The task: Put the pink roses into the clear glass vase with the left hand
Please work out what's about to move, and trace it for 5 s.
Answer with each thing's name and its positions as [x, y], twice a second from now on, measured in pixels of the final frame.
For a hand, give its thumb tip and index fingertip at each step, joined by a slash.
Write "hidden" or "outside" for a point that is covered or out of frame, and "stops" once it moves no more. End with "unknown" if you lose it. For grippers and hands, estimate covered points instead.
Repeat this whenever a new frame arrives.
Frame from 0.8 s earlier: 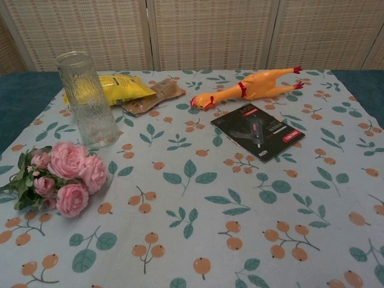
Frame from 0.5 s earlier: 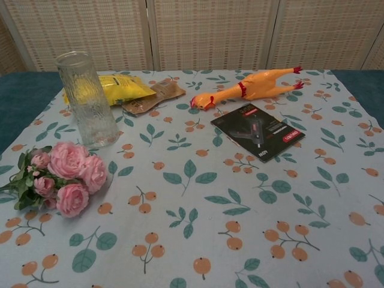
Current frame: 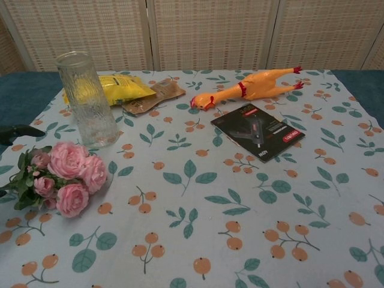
pink rose bouquet: [54, 179] [55, 181] [54, 184] [46, 177] [16, 58] [18, 11] [53, 7] [77, 7] [80, 12] [90, 21] [85, 23]
small pink rosebud: [50, 203] hidden hidden [49, 199] [15, 85] hidden hidden hidden hidden [112, 28] [120, 88]
left robot hand: [6, 193]/[44, 134] [37, 198]/[74, 145] [58, 200]/[90, 155] [56, 187]/[80, 152] outside outside outside outside outside [103, 14]/[110, 5] [84, 24]/[97, 12]

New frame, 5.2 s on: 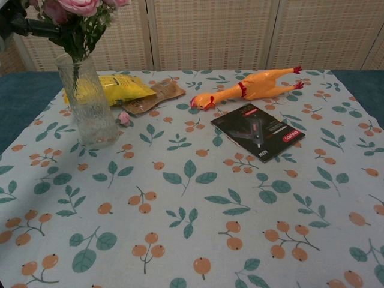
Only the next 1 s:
pink rose bouquet: [82, 23] [68, 32] [58, 32]
left robot hand: [74, 29]/[90, 16] [62, 56]/[75, 35] [27, 49]/[25, 18]

